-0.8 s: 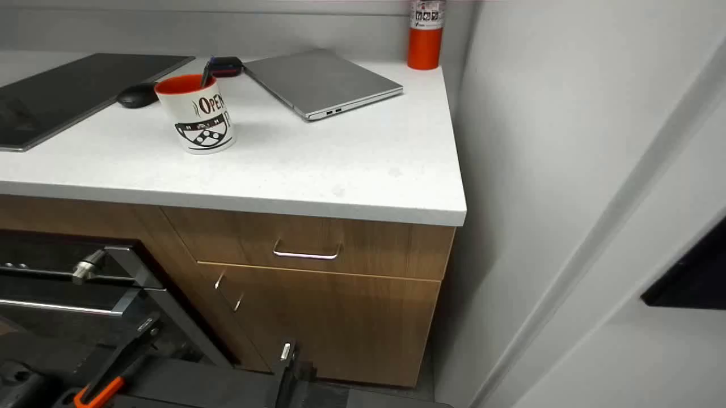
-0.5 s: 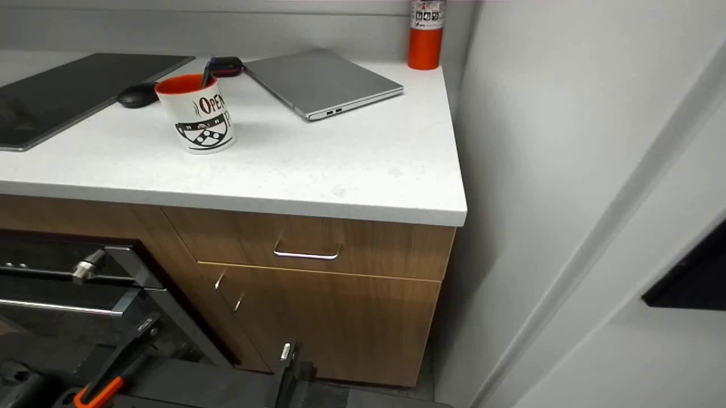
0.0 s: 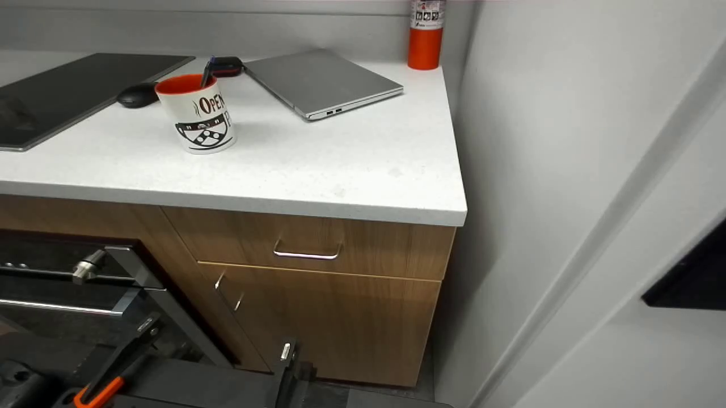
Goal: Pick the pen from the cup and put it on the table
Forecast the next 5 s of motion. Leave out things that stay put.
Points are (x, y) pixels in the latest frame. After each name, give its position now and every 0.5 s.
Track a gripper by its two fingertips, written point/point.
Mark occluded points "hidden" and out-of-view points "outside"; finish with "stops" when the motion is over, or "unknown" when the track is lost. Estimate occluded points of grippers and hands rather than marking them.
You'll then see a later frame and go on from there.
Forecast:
black pen: (200, 100) (200, 100) (200, 100) (200, 100) (200, 100) (200, 100) (200, 100) (199, 99) (197, 96) (178, 60) (183, 49)
gripper: outside outside (211, 23)/(148, 4) (212, 30)/(150, 11) (231, 61)/(176, 44) (231, 72)/(178, 54) (234, 71)/(188, 55) (213, 70)/(201, 65) (209, 65)/(208, 64) (185, 16)/(185, 16) outside

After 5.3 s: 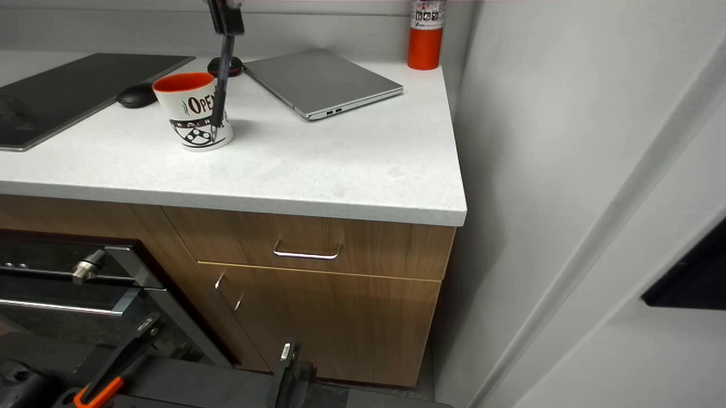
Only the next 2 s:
black pen: (221, 86) (266, 140) (295, 149) (313, 149) (313, 150)
gripper: (234, 35)/(234, 35) (289, 132)/(289, 132) (323, 117)/(323, 117) (340, 114)/(321, 108) (338, 100)/(306, 89)

